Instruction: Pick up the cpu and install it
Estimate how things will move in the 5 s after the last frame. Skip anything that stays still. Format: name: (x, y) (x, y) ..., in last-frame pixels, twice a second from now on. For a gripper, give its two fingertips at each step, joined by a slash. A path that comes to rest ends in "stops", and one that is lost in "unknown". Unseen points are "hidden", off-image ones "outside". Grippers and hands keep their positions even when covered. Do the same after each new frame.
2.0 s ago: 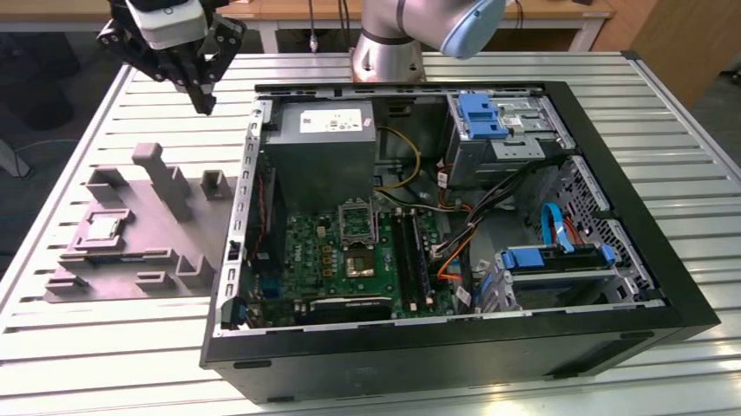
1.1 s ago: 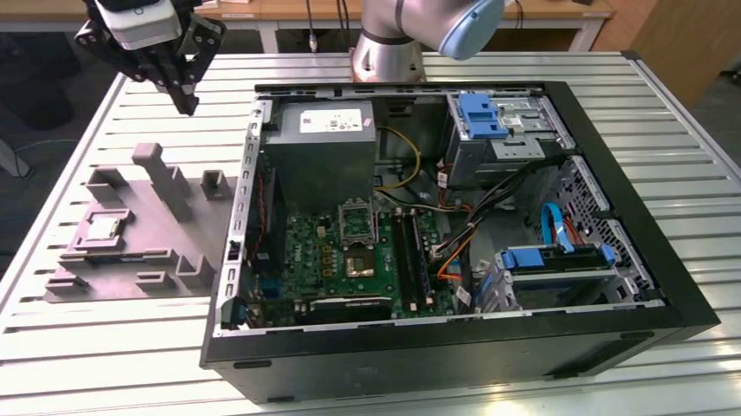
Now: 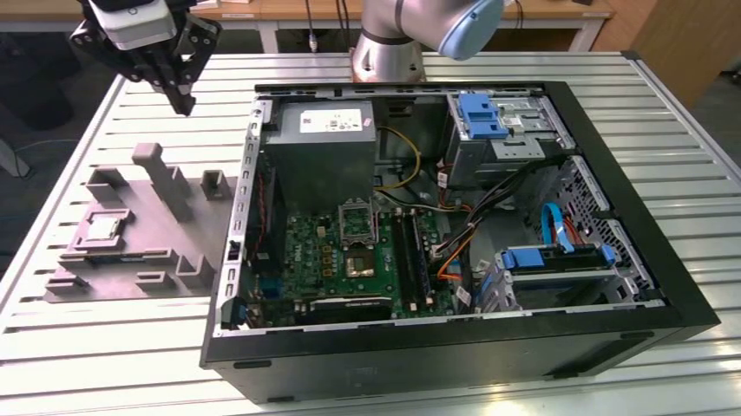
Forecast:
gripper: (189, 118)/(188, 118) (187, 118)/(186, 118) (185, 118)/(184, 118) (183, 119)/(182, 119) (179, 119)/(178, 119) (176, 119)/(175, 119) (171, 119)/(170, 119) (170, 119)/(169, 119) stops

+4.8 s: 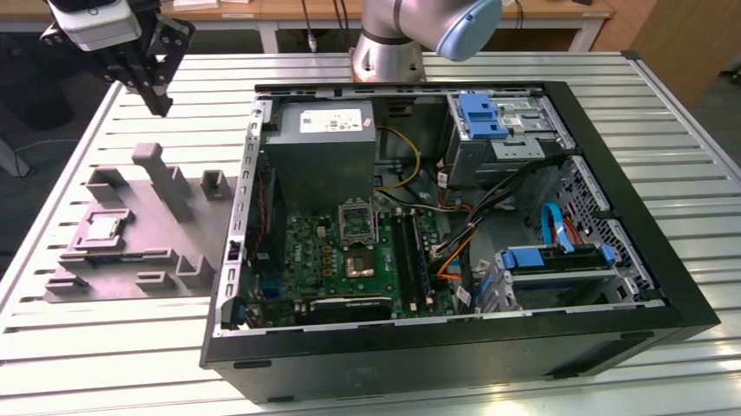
gripper: (165, 120)/(164, 120) (162, 120)/(161, 120) (159, 120)/(159, 120) (156, 120)/(156, 120) (149, 121)/(149, 121) (136, 122)/(135, 122) (116, 124)/(116, 124) (95, 126)/(95, 126) (79, 127)/(79, 127) (68, 128)/(67, 128) (54, 129)/(54, 129)

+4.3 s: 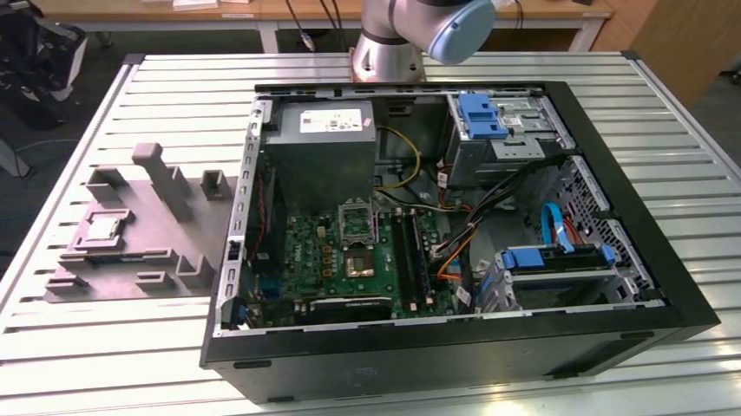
gripper: (73, 128)/(72, 128) (60, 129)/(59, 129) (47, 130)/(46, 130) (35, 131)/(34, 131) (23, 132)/(22, 132) (11, 133)/(11, 133) (8, 133)/(8, 133) (8, 133)/(7, 133) (8, 133)/(7, 133) (15, 133)/(1, 133) (25, 132)/outside

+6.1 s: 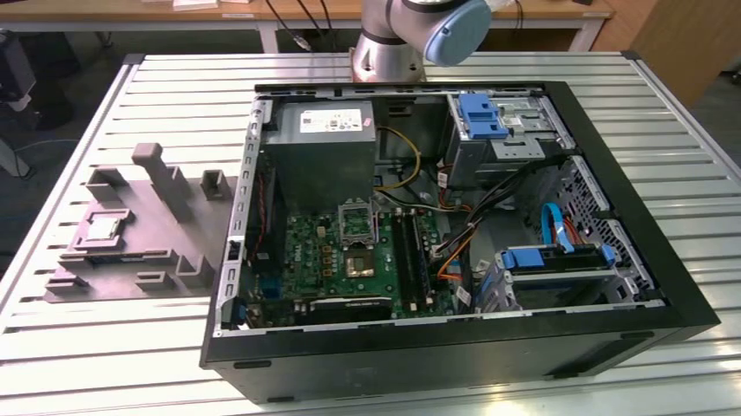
gripper: (33, 136)/outside (35, 139)/outside (35, 139)/outside (40, 143)/outside (44, 147)/(3, 150) (46, 150)/(6, 152) (47, 151)/(8, 154) stops

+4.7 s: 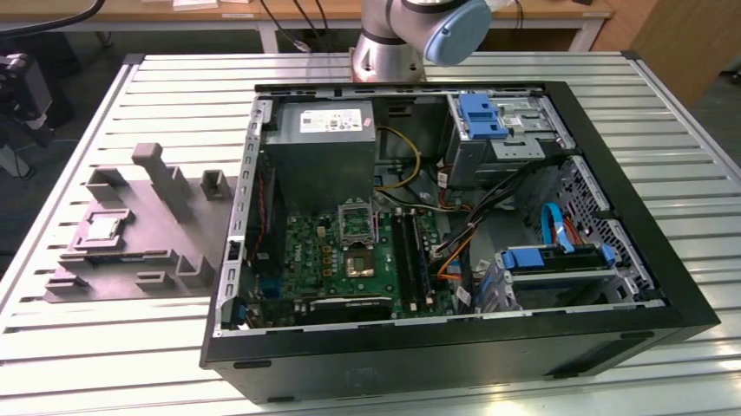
gripper: (50, 154)/(11, 157) (51, 155)/(12, 158) (51, 156)/(12, 158) (52, 156)/(13, 159) (52, 157)/(13, 160) (54, 158)/(15, 161) (56, 160)/(17, 163) (57, 162)/(19, 165) stops

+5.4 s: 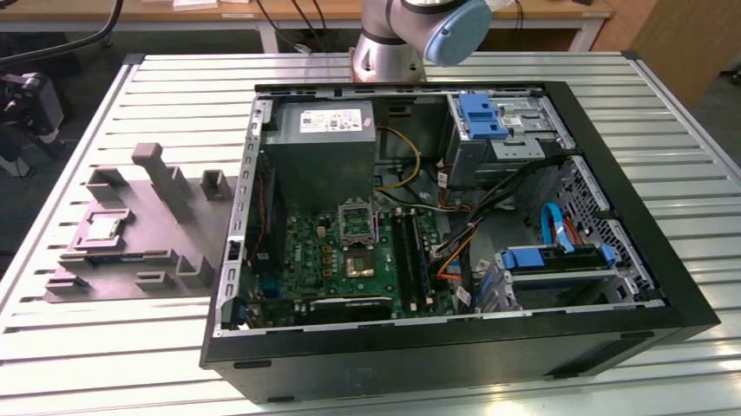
gripper: (62, 167)/(24, 169) (62, 168)/(25, 170) (63, 168)/(25, 171) (64, 169)/(26, 172) (65, 172)/(28, 174) (67, 173)/(30, 176) (68, 175)/(31, 177) (69, 176)/(32, 179) stops

